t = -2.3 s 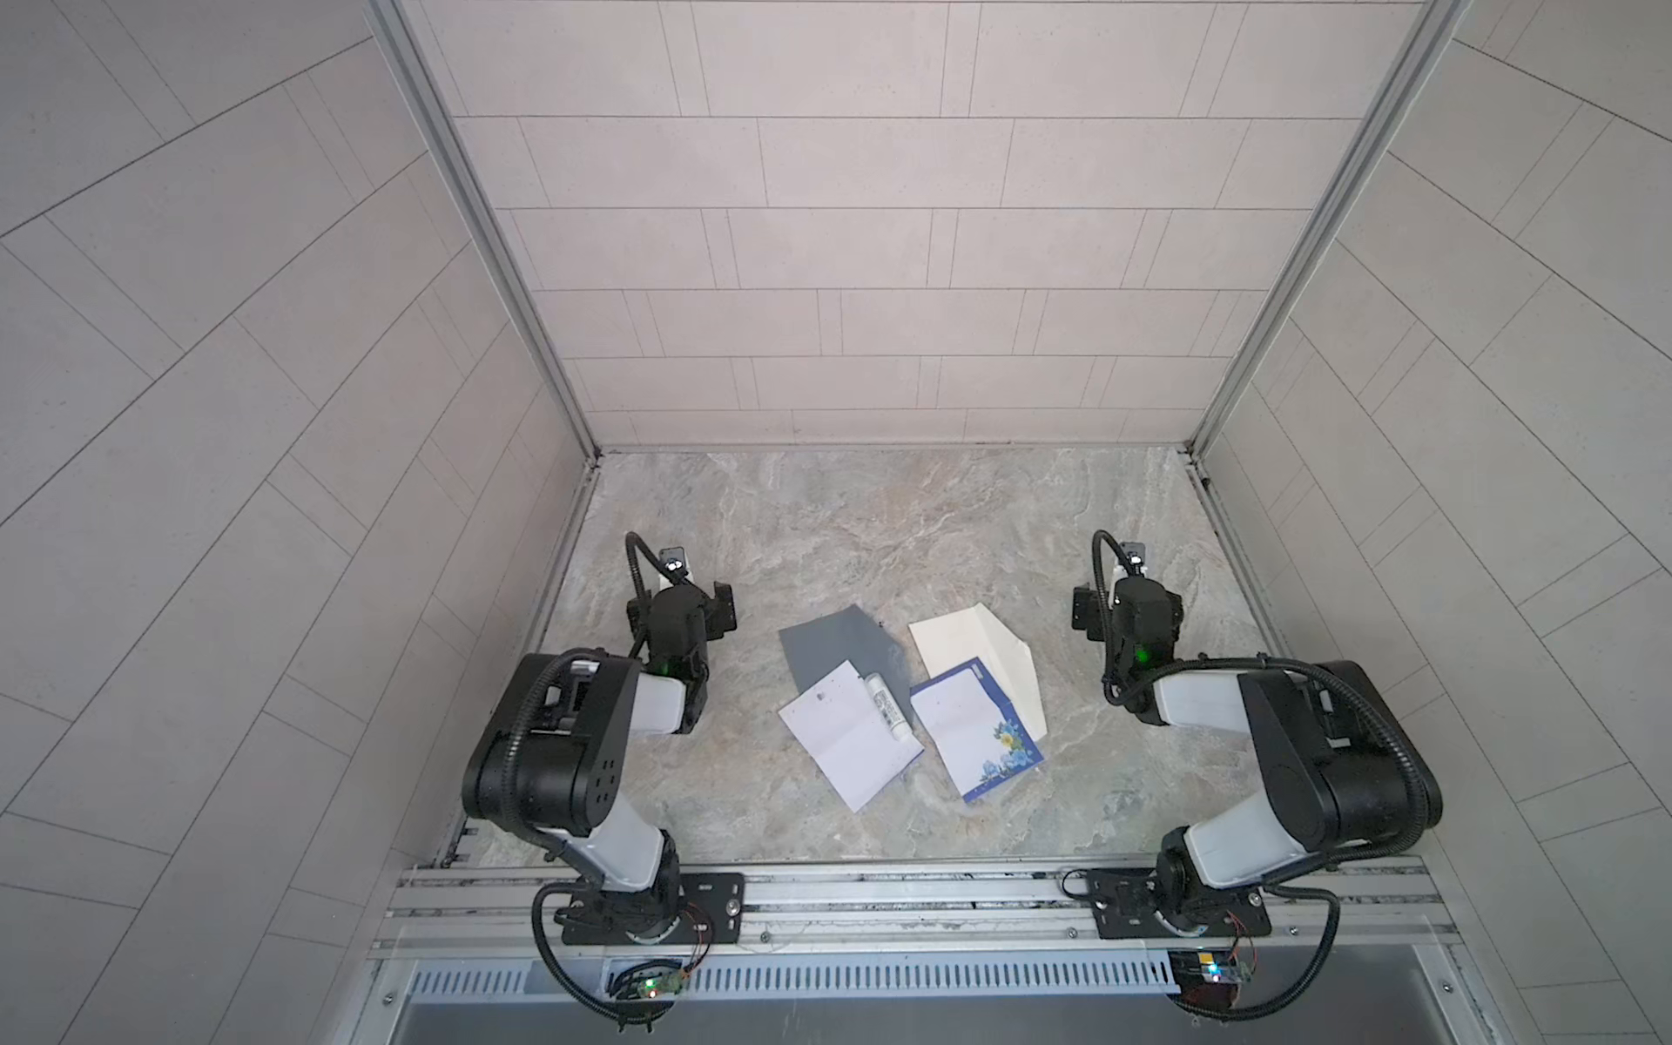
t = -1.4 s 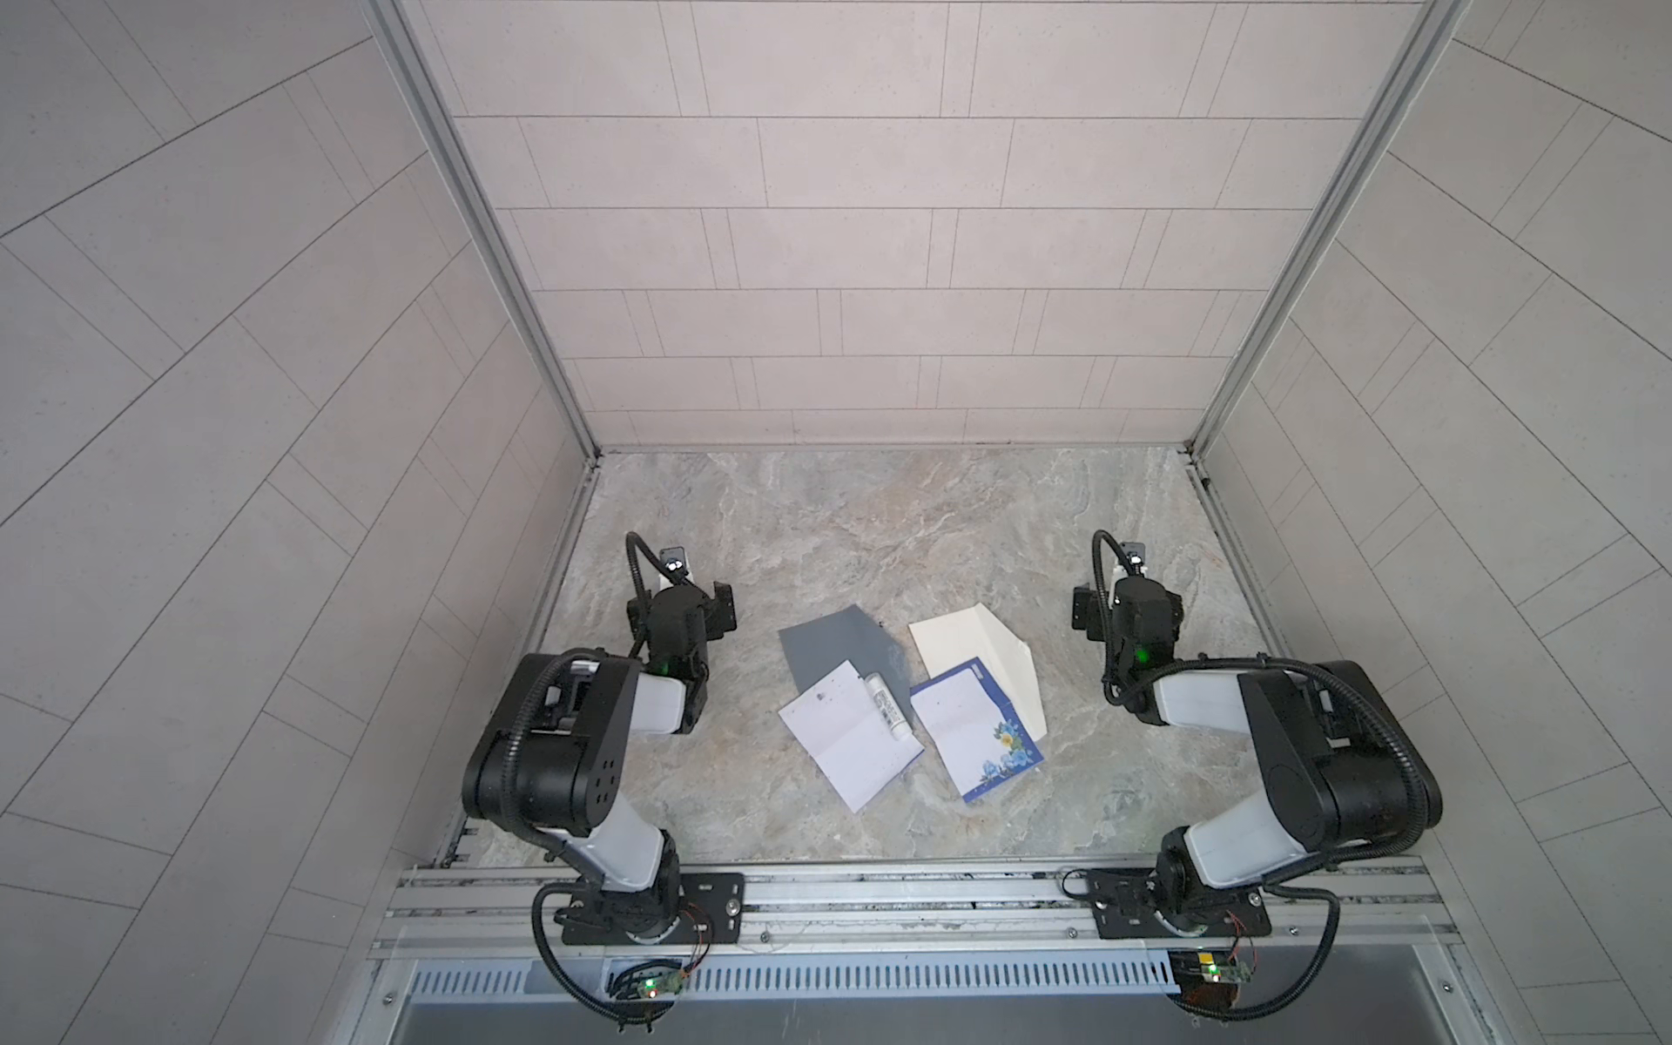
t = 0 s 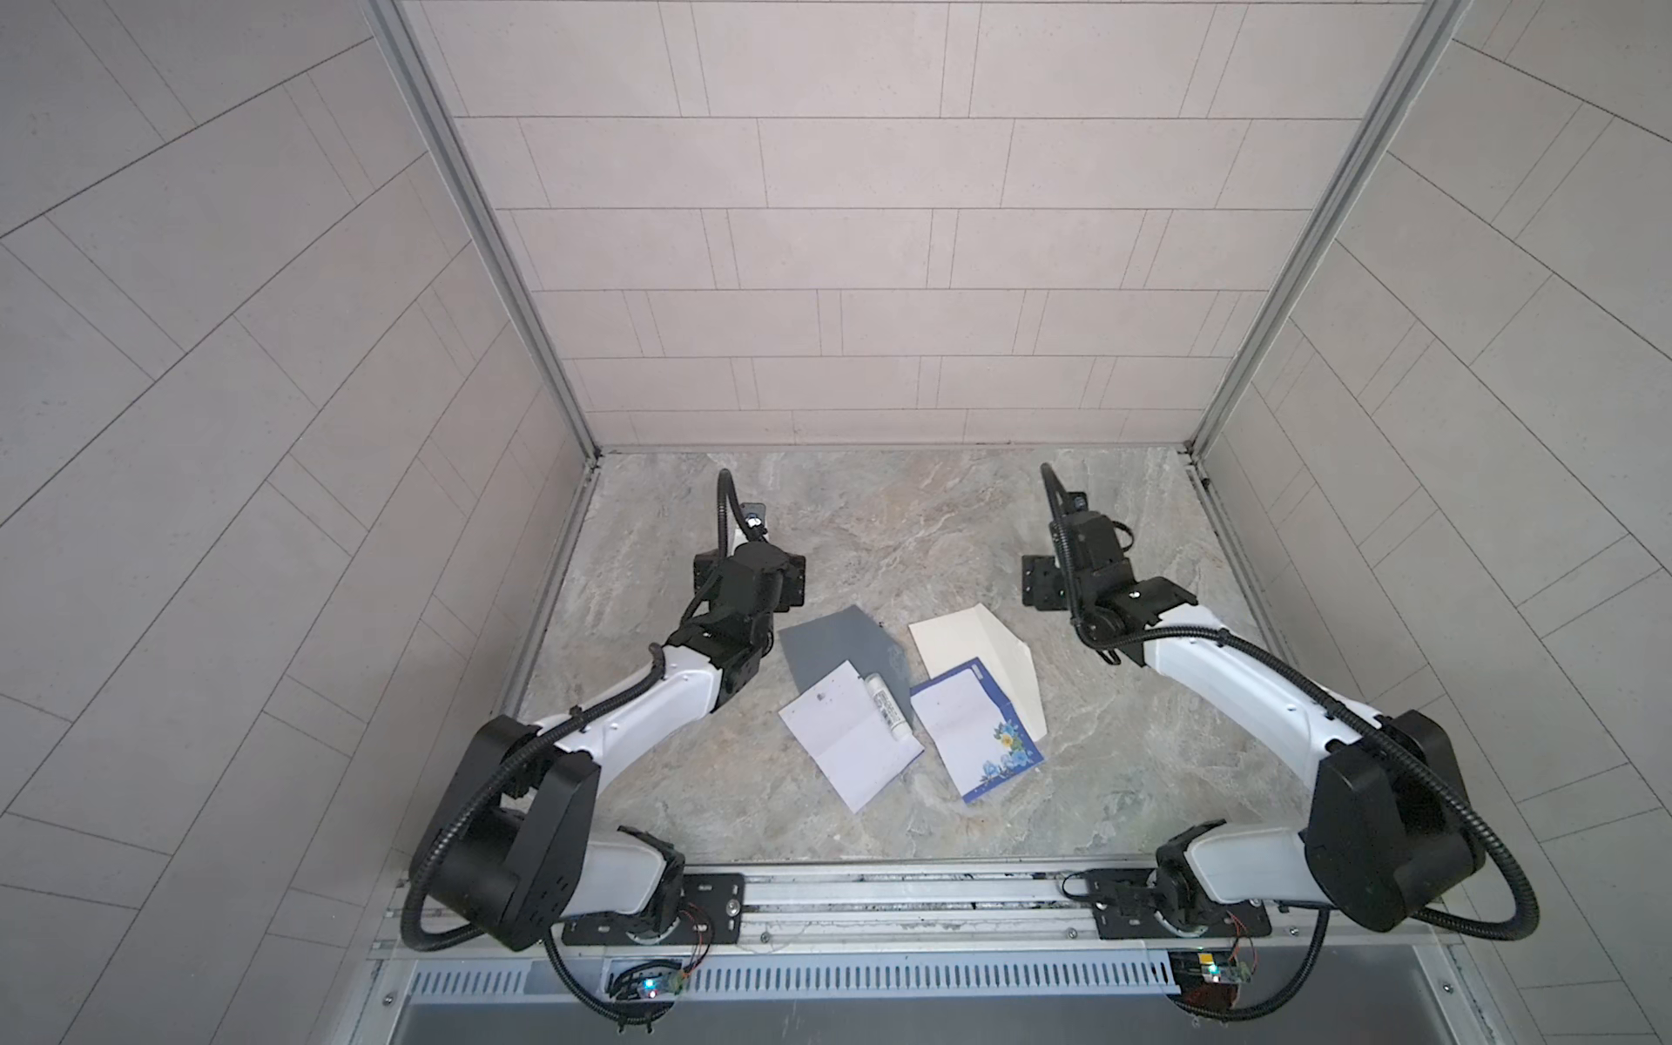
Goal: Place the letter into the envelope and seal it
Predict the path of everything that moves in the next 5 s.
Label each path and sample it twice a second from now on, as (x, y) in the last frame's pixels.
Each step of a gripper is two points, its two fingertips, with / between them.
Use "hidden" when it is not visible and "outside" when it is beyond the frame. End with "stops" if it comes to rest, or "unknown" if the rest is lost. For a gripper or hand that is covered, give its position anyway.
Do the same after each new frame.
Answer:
blue-bordered letter: (977, 729) (977, 729) (977, 729) (974, 728) (972, 726) (972, 725) (968, 725) (957, 730) (963, 719) (974, 700) (972, 677)
left gripper: (705, 570)/(797, 572) (896, 687)/(925, 664) (948, 739)/(977, 718) (950, 734)/(980, 714) (951, 729)/(982, 711) (944, 734)/(976, 714) (939, 736)/(971, 718) (945, 734)/(979, 715) (958, 731)/(990, 709) (964, 718)/(995, 694) (933, 726)/(959, 701)
right gripper: (1027, 580)/(1110, 583) (982, 669)/(1001, 695) (1001, 695)/(1037, 716) (1001, 692)/(1032, 713) (1000, 689)/(1026, 709) (997, 677)/(1019, 698) (994, 676)/(1013, 694) (990, 686)/(1006, 699) (996, 672)/(1007, 682) (1001, 653)/(1007, 660) (996, 639)/(1001, 647)

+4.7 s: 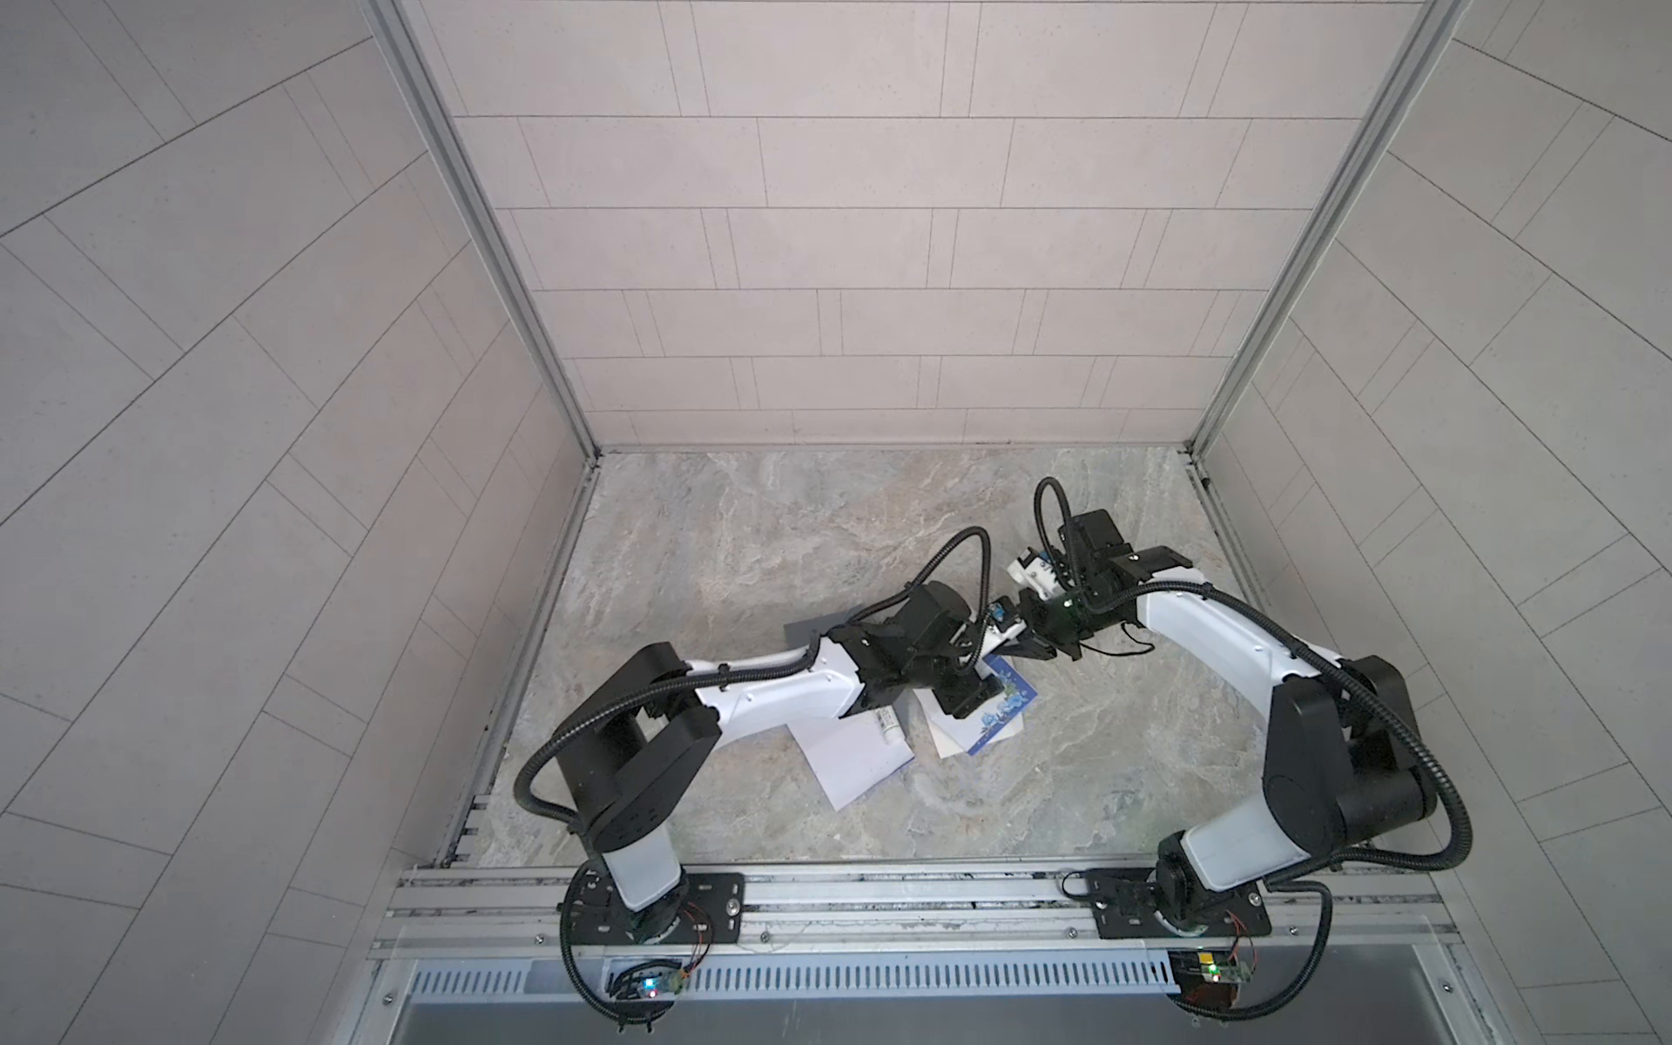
blue-bordered letter: (977, 692) (969, 666) (963, 663) (976, 654) (962, 622) (946, 585) (961, 592) (985, 597) (1003, 638) (1006, 660) (1003, 674)
left gripper: (964, 711)/(995, 687) (912, 737)/(935, 711) (930, 721)/(959, 692) (954, 707)/(981, 678) (949, 644)/(965, 630) (944, 582)/(946, 592) (965, 587)/(965, 595) (942, 605)/(942, 621) (935, 678)/(952, 669) (931, 702)/(949, 682) (927, 708)/(943, 684)
right gripper: (1001, 645)/(1006, 653) (993, 635)/(998, 643) (993, 634)/(999, 642) (994, 621)/(1004, 635) (998, 602)/(1016, 621) (996, 582)/(1018, 603) (971, 587)/(982, 601) (992, 596)/(995, 605) (1010, 634)/(1015, 642) (1012, 652)/(1019, 659) (1008, 664)/(1016, 671)

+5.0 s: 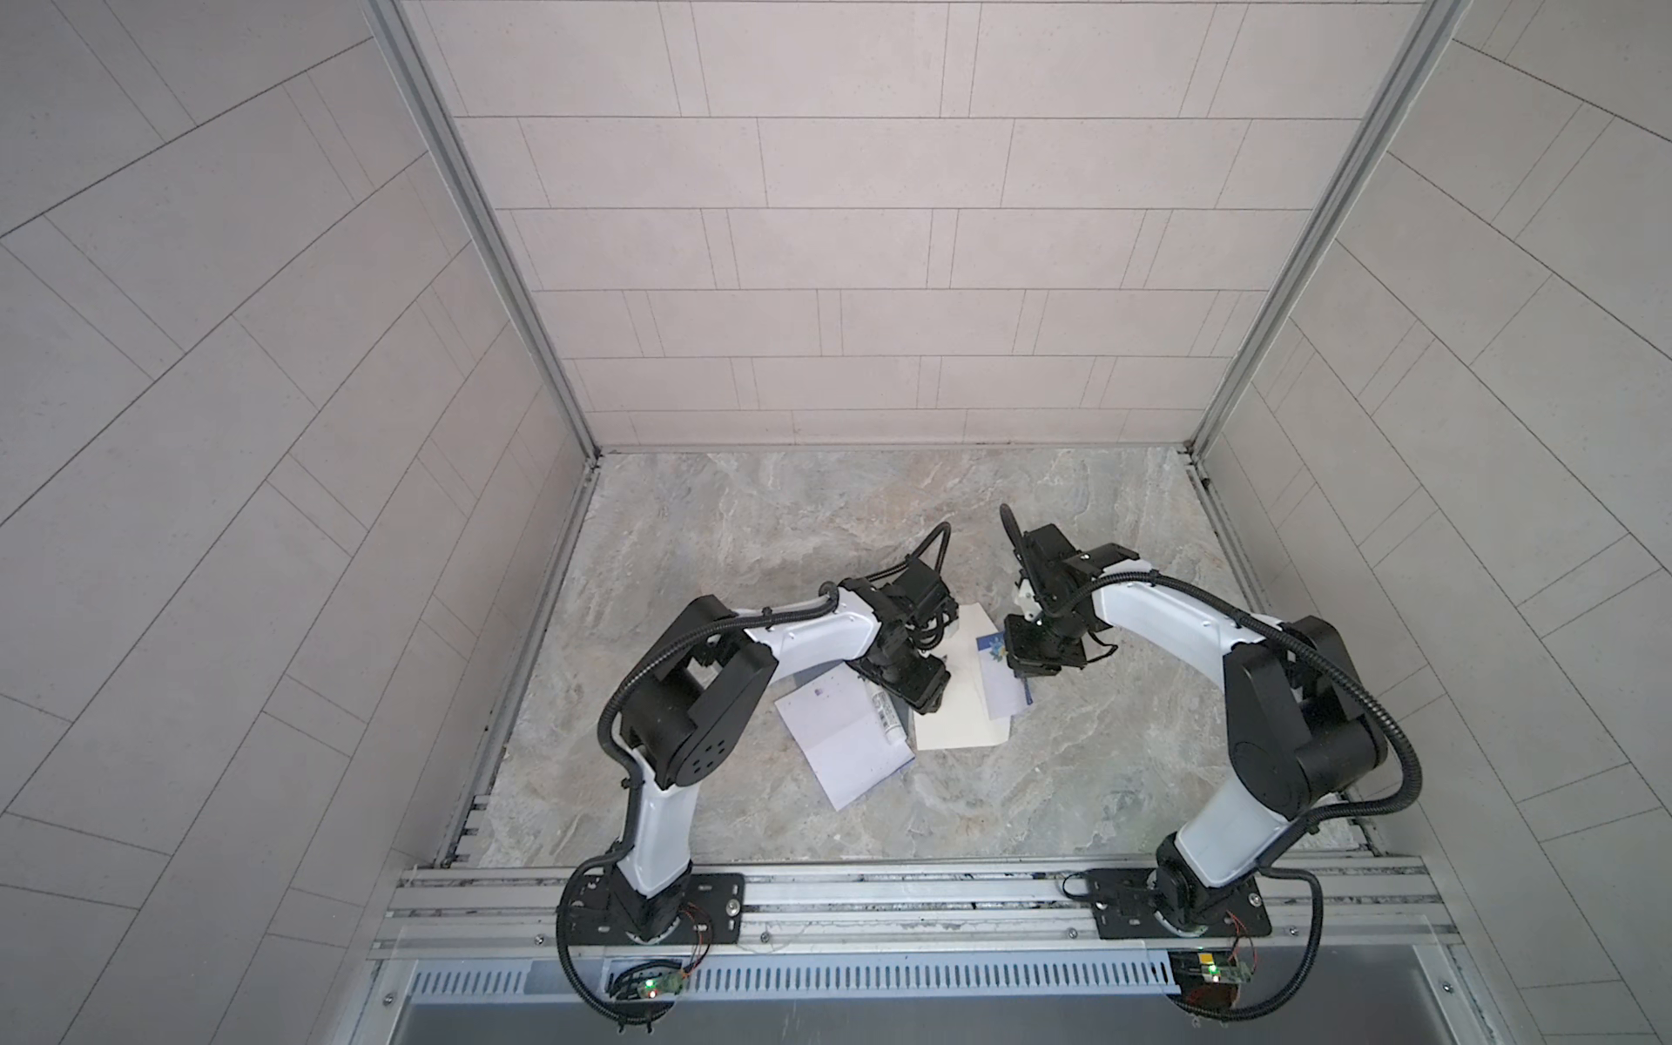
cream envelope: (959, 679) (963, 677) (970, 678) (978, 680) (985, 679) (989, 666) (994, 665) stops
left gripper: (927, 708)/(943, 684) (935, 704)/(950, 681) (938, 702)/(954, 679) (940, 701)/(957, 678) (942, 699)/(960, 675) (949, 692)/(967, 666) stops

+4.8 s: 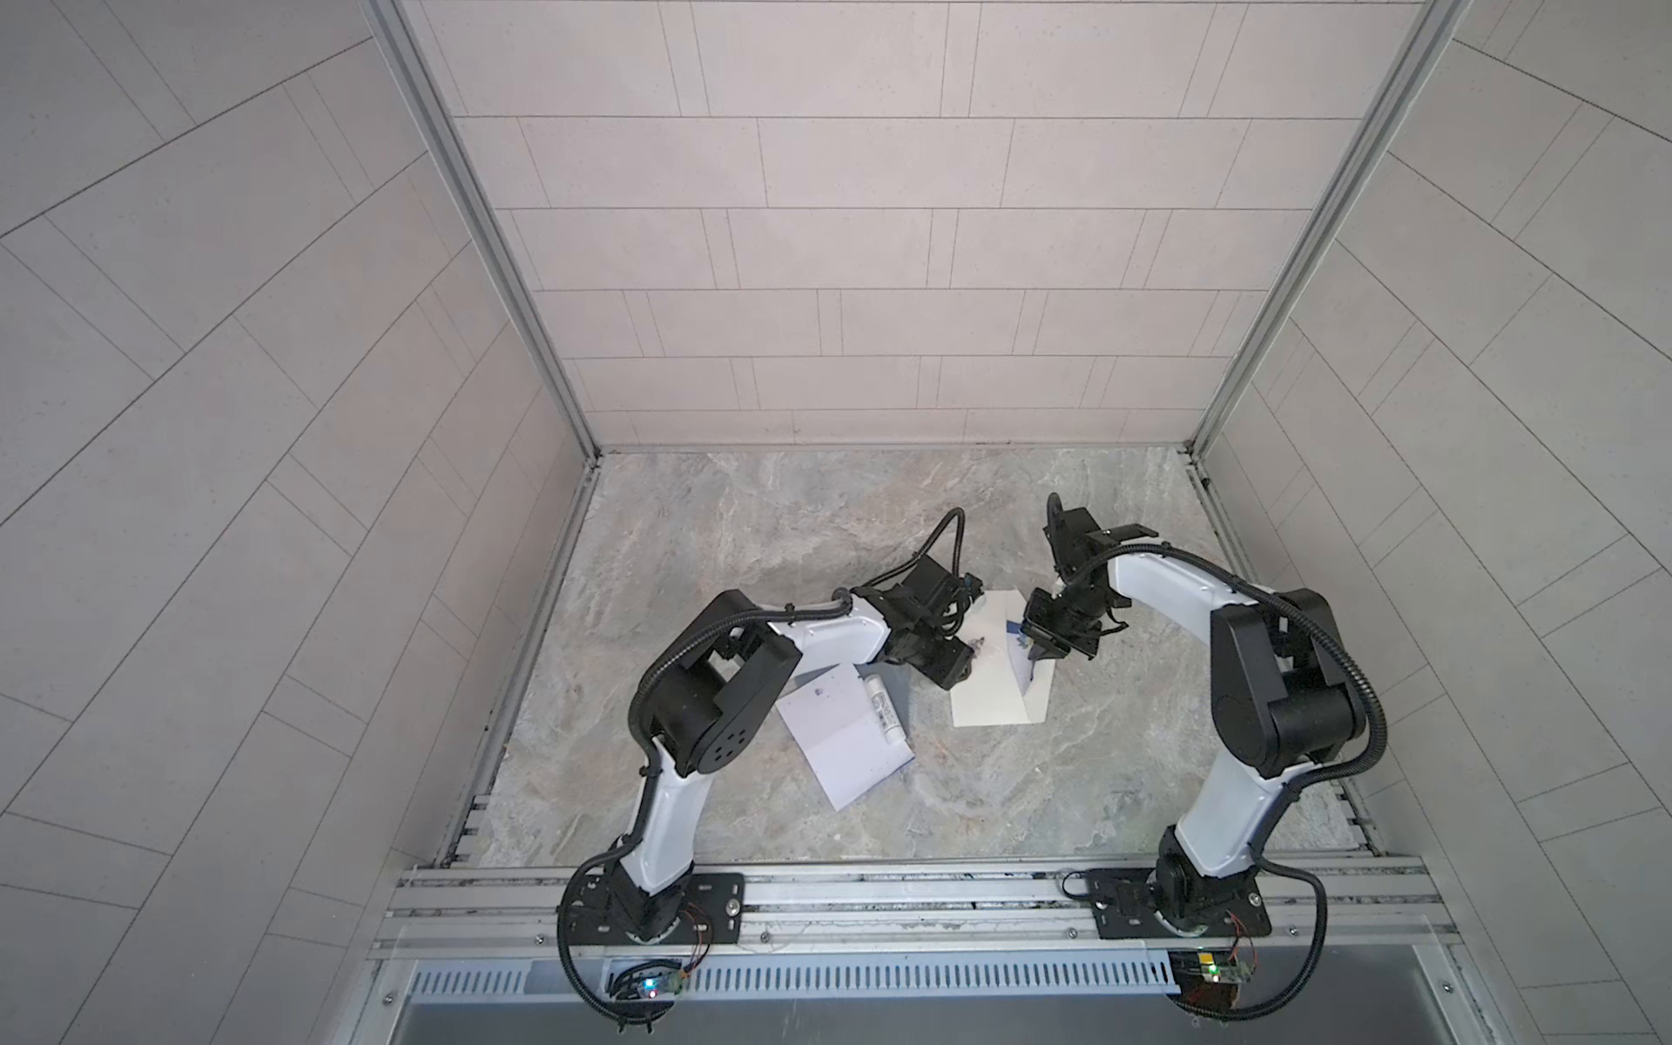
left gripper: (951, 687)/(969, 661) (951, 684)/(969, 658) (954, 682)/(972, 656) (954, 677)/(972, 653) (952, 673)/(971, 650) (948, 671)/(966, 647) (946, 669)/(964, 645) (944, 670)/(962, 646) (896, 653)/(915, 630) (781, 630)/(805, 609) (779, 628)/(803, 607)
right gripper: (1024, 645)/(1032, 656) (1021, 643)/(1029, 653) (1021, 624)/(1027, 635) (1023, 639)/(1030, 648) (1027, 652)/(1035, 660) (1029, 653)/(1040, 662) (1003, 643)/(1027, 655) (992, 630)/(1023, 642) (960, 633)/(988, 649) (865, 684)/(891, 711) (868, 699)/(889, 719)

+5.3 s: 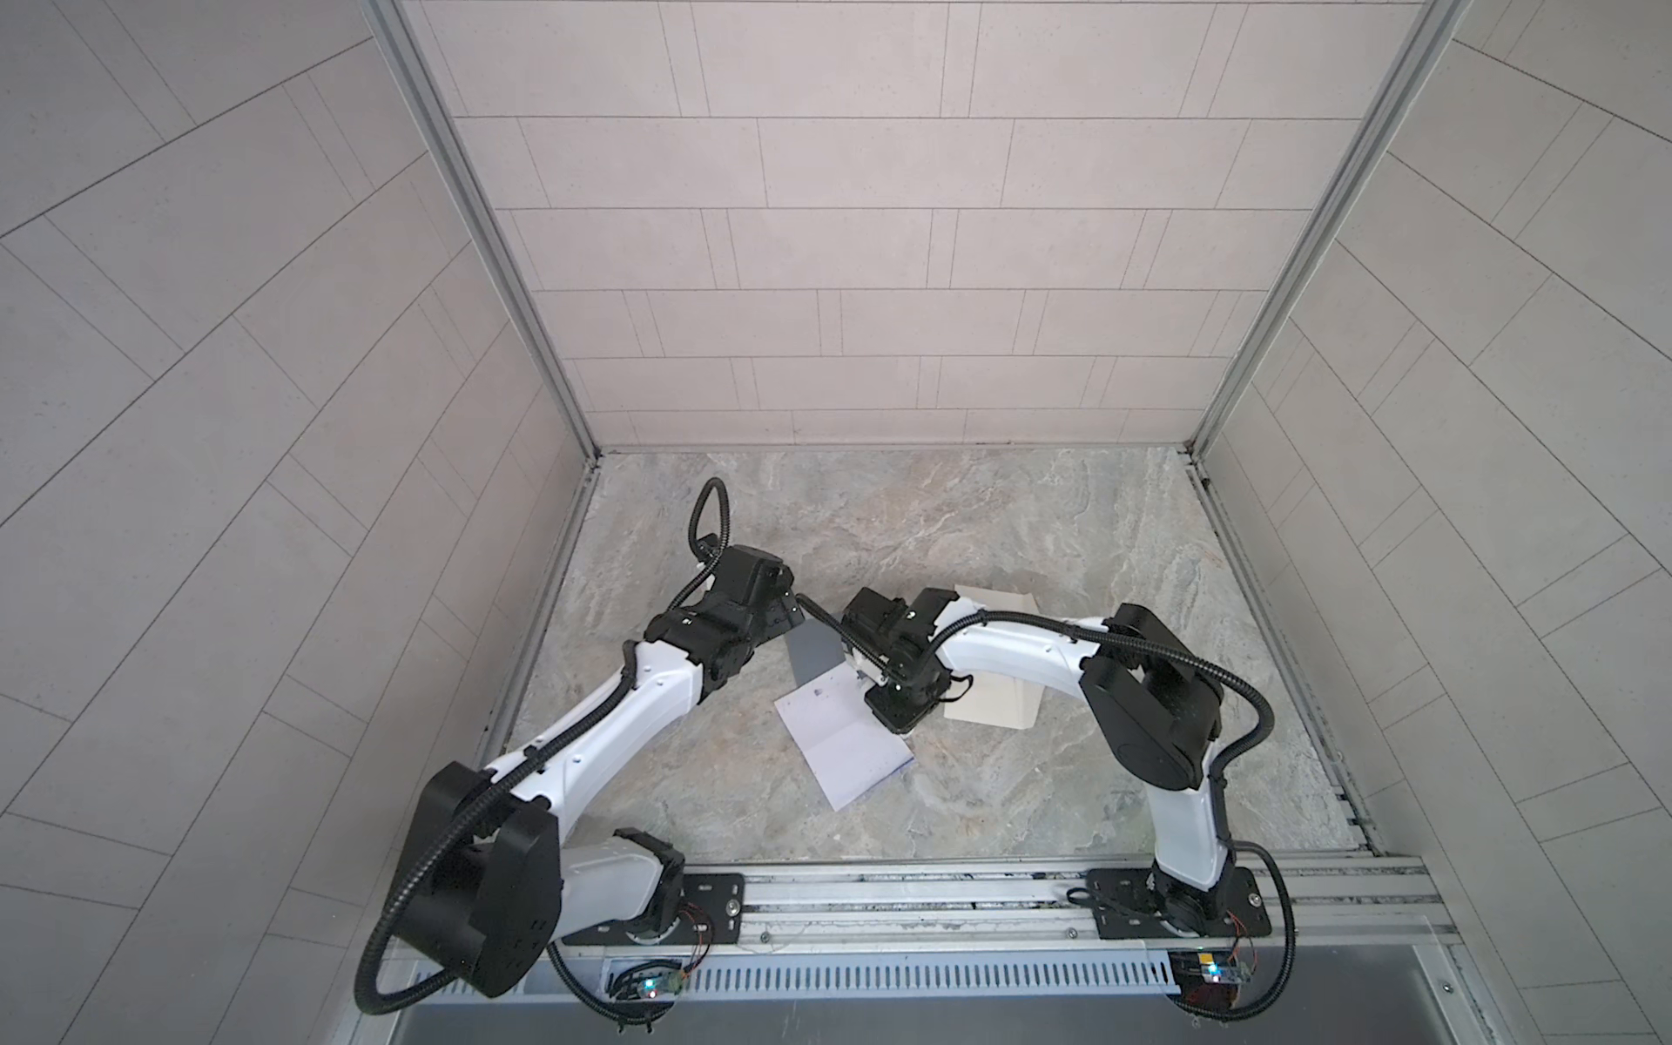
white glue stick: (875, 703) (920, 617) (913, 621) (907, 611) (903, 612) (908, 623) (946, 648) (952, 644) (953, 632) (934, 596) (913, 574)
clear glue stick cap: (865, 679) (907, 590) (903, 594) (894, 585) (890, 583) (884, 579) (870, 580) (869, 622) (867, 656) stops
left gripper: (778, 627)/(802, 606) (852, 590)/(870, 567) (872, 588)/(898, 566) (888, 593)/(909, 575) (892, 588)/(908, 575) (885, 585)/(900, 572) (867, 590)/(880, 577) (863, 615)/(885, 603) (873, 624)/(901, 612) (912, 586)/(934, 570) (906, 573)/(926, 558)
right gripper: (870, 708)/(888, 724) (917, 632)/(930, 643) (911, 636)/(924, 647) (901, 627)/(914, 637) (898, 630)/(911, 641) (903, 641)/(916, 652) (943, 664)/(956, 674) (947, 659)/(961, 670) (947, 647)/(961, 657) (926, 611)/(941, 619) (906, 588)/(921, 596)

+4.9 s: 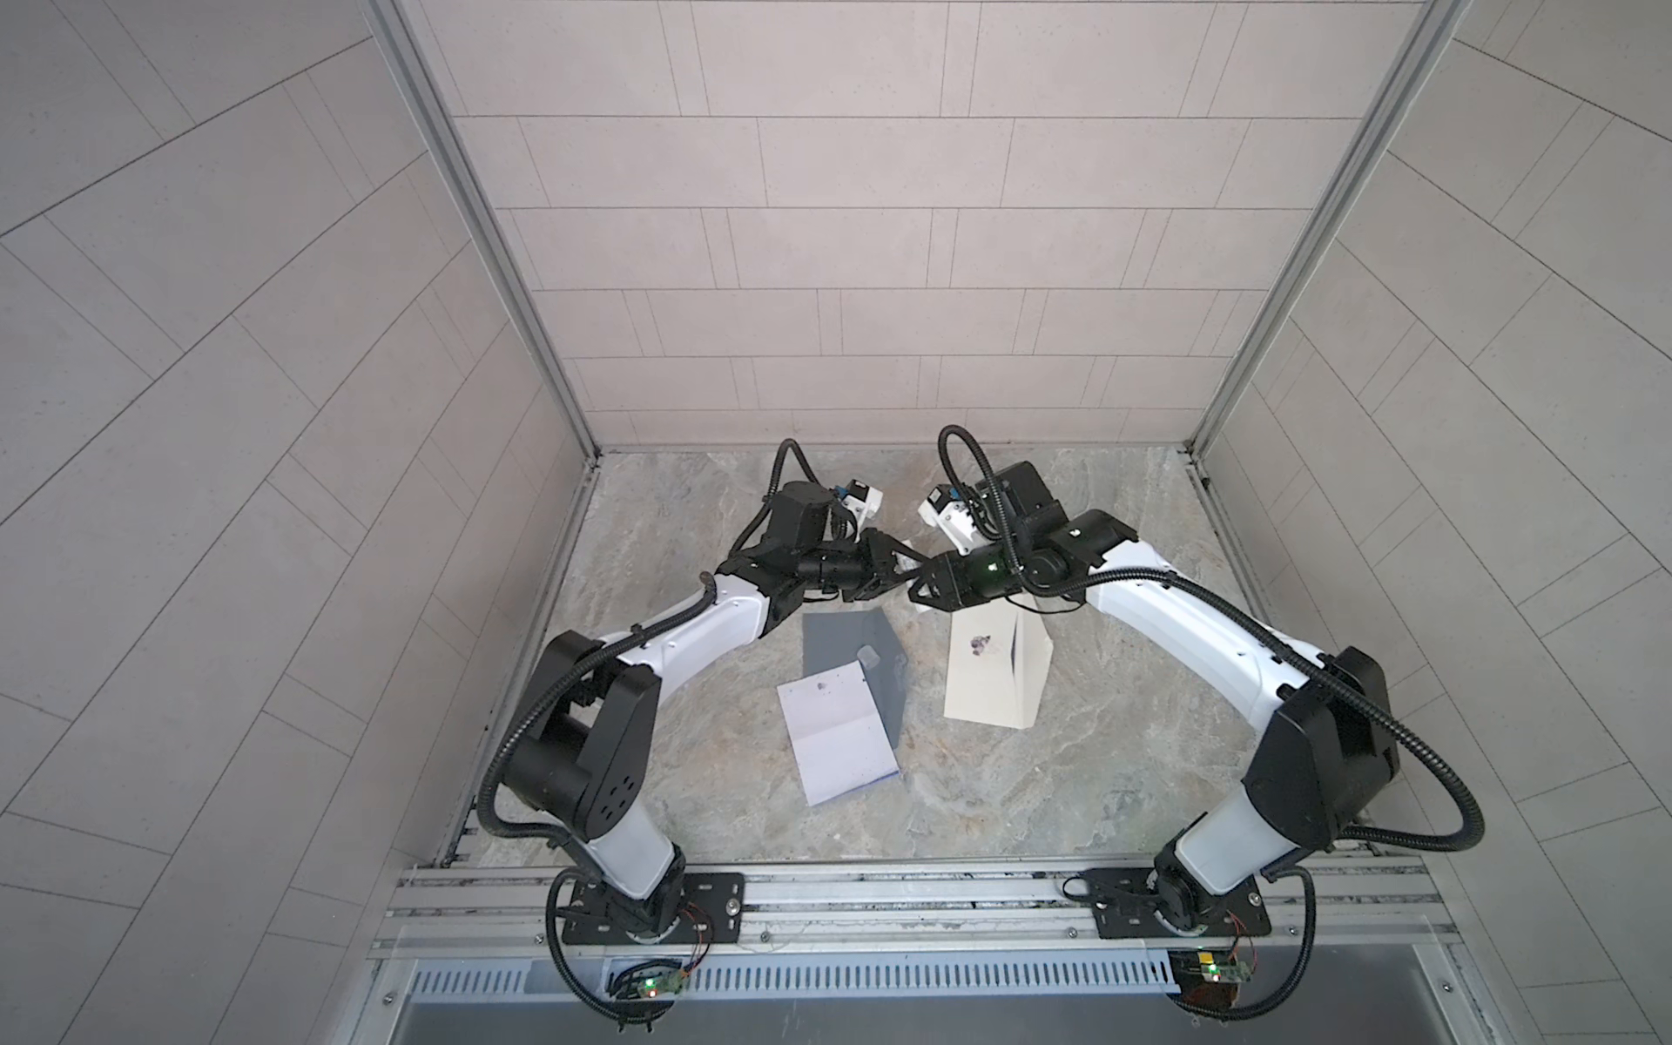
white glue stick: (914, 575) (907, 570) (899, 572) (905, 560) (915, 530) (918, 525) (906, 521) (915, 516) (916, 503) (909, 496) (901, 494)
left gripper: (907, 577)/(927, 562) (902, 555)/(920, 542) (896, 556)/(914, 543) (906, 554)/(921, 541) (916, 534)/(932, 521) (909, 526)/(925, 513) (911, 532)/(927, 519) (920, 526)/(936, 513) (921, 509)/(937, 495) (912, 501)/(930, 485) (906, 499)/(922, 484)
right gripper: (907, 590)/(922, 598) (904, 581)/(917, 588) (894, 583)/(909, 590) (900, 578)/(916, 585) (912, 561)/(929, 568) (915, 554)/(933, 561) (904, 552)/(920, 559) (911, 558)/(927, 565) (918, 556)/(934, 561) (920, 540)/(938, 546) (916, 533)/(932, 538)

